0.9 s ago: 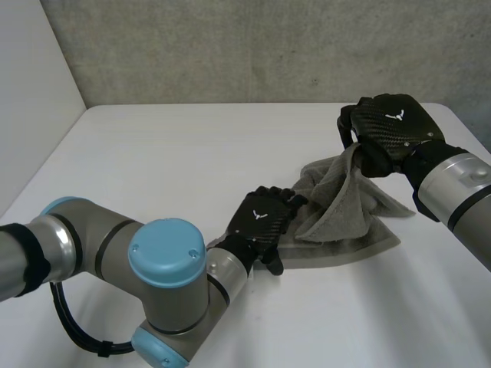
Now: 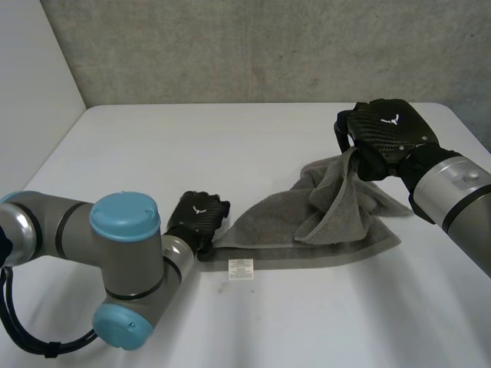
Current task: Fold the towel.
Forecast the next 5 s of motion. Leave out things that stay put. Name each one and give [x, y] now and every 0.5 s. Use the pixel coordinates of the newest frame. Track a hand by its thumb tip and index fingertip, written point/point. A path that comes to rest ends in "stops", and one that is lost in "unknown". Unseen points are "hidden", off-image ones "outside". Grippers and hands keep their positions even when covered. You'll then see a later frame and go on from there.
gray towel: [316, 221] [319, 222] [305, 185] [265, 140] [275, 186] [255, 81] [264, 180] [282, 209] [281, 201] [279, 194] [279, 194]
left hand: [207, 254]/[226, 212] [213, 259]/[228, 230] [145, 156]/[158, 140] [55, 48]/[69, 37] [103, 131]/[116, 123] [100, 79]/[110, 65] [114, 210]/[130, 192] [138, 194]/[151, 180] [150, 180]/[168, 154] [156, 165]/[176, 123] [150, 181]/[171, 110]
right hand: [357, 163]/[345, 151] [355, 170]/[343, 159] [427, 97]/[415, 84] outside [415, 117]/[397, 104] [408, 69]/[390, 46] [424, 208]/[403, 191] [419, 190]/[399, 175] [405, 176]/[383, 144] [399, 166]/[374, 119] [416, 205]/[388, 155]

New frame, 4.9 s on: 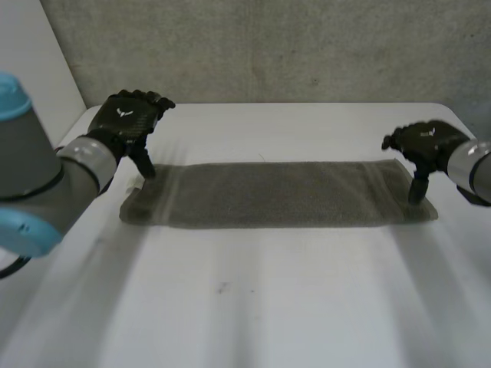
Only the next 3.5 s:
gray towel: [279, 194] [279, 194] [292, 199] [304, 205] [309, 207] [306, 206] [278, 209] [270, 207]
left hand: [150, 176]/[173, 106] [147, 209]/[165, 133] [148, 213]/[166, 137] [149, 218]/[168, 142] [151, 221]/[170, 144] [155, 223]/[173, 146] [160, 211]/[180, 131] [170, 163]/[183, 77]
right hand: [414, 202]/[384, 146] [422, 225]/[407, 202] [346, 226]/[330, 206] [270, 227]/[253, 210] [310, 226]/[285, 188] [374, 221]/[354, 185] [292, 182]/[269, 152] [266, 217]/[238, 150]

